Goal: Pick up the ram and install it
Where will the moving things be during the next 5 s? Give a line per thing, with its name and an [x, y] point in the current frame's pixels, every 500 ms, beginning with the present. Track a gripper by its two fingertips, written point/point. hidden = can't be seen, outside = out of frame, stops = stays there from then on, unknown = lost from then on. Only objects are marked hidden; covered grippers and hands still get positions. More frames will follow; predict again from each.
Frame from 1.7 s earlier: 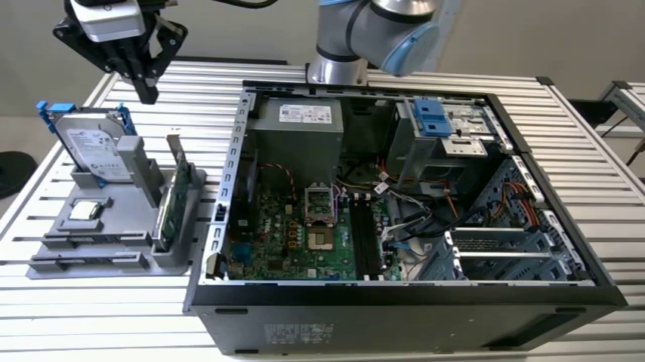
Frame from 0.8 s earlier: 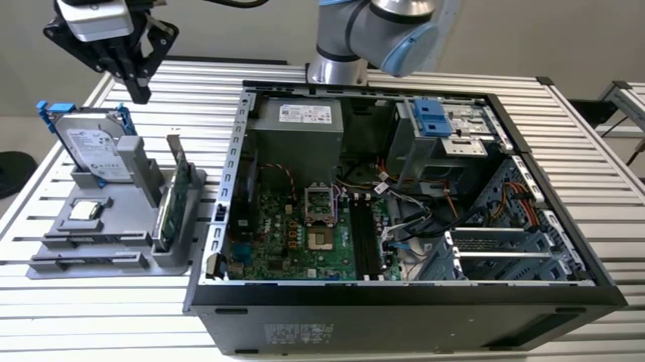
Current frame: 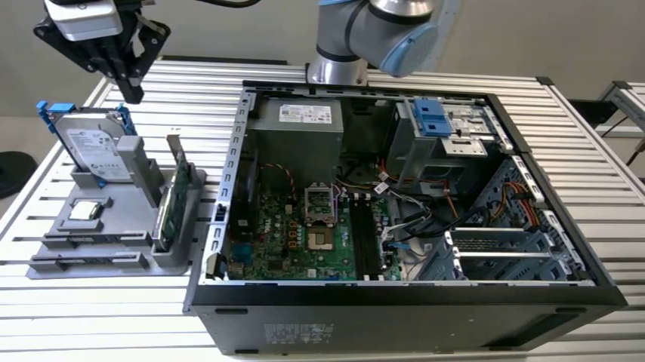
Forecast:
gripper: [137, 99]/[137, 99] [132, 99]/[132, 99] [128, 98]/[128, 98] [124, 98]/[124, 98] [119, 98]/[119, 98] [115, 98]/[115, 98] [110, 98]/[110, 98] [106, 98]/[106, 98] [101, 98]/[101, 98] [97, 98]/[97, 98] [92, 98]/[92, 98]

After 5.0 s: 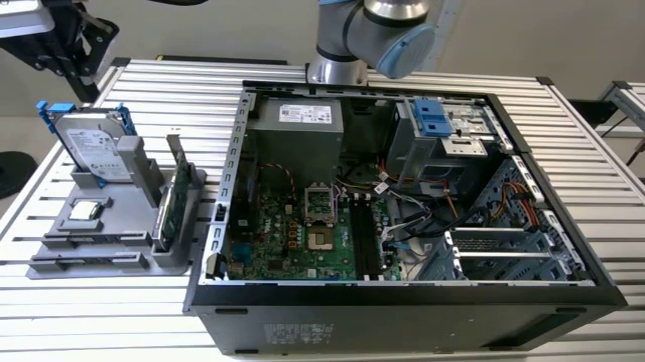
gripper: [92, 98]/[92, 98] [87, 97]/[87, 97] [83, 97]/[83, 97] [80, 98]/[80, 98] [78, 98]/[78, 98] [76, 101]/[76, 101] [72, 108]/[72, 108] [68, 115]/[68, 115] [64, 123]/[64, 123] [61, 129]/[61, 129] [57, 135]/[57, 135]

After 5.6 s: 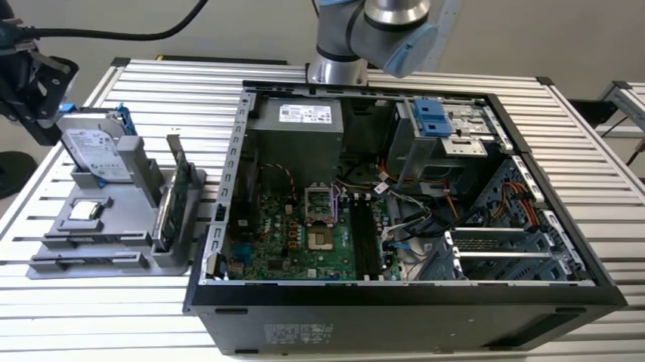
gripper: [54, 140]/[54, 140] [52, 145]/[52, 145] [50, 148]/[50, 148] [49, 151]/[49, 151] [48, 153]/[48, 153] [47, 155]/[47, 155] [46, 157]/[46, 157] [43, 160]/[43, 160] [41, 162]/[41, 162] stops

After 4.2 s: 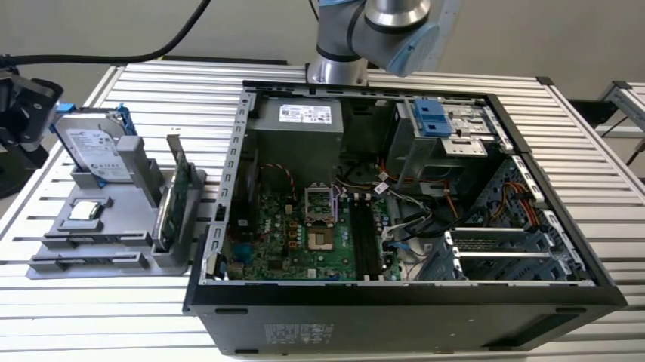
gripper: [40, 162]/[40, 162] [38, 162]/[38, 162] [38, 162]/[38, 162] [38, 162]/[38, 162] [63, 156]/[1, 156] [74, 154]/outside [74, 154]/outside [74, 154]/outside [73, 154]/outside [73, 156]/outside [72, 158]/outside

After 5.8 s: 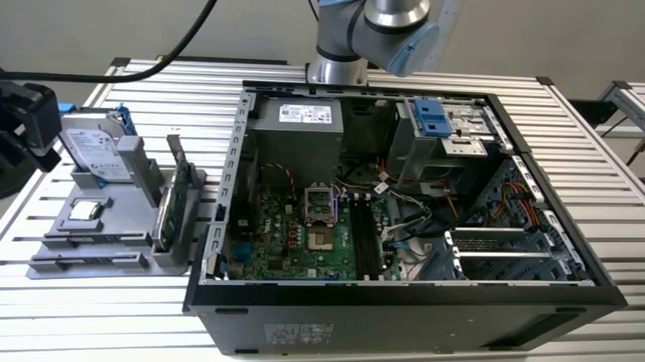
gripper: [71, 162]/outside [70, 163]/outside [69, 165]/outside [68, 167]/outside [67, 168]/[1, 144] [66, 170]/[3, 144] [65, 171]/[5, 143] [64, 173]/[7, 142] [63, 174]/[9, 142] stops

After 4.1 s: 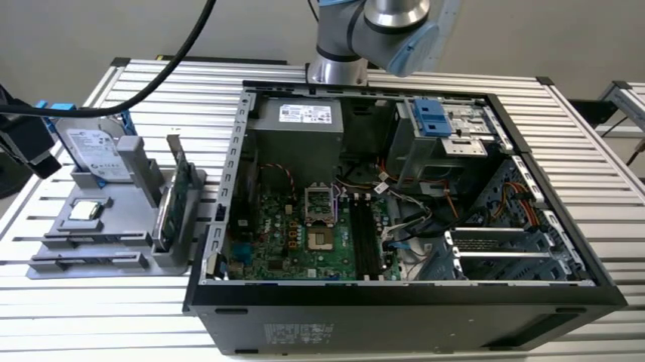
gripper: [63, 174]/[9, 142] [61, 176]/[11, 142] [60, 177]/[13, 141] [59, 179]/[15, 141] [58, 180]/[17, 141] [57, 181]/[18, 141] [56, 182]/[20, 141] [55, 184]/[22, 141] [54, 185]/[24, 141] stops

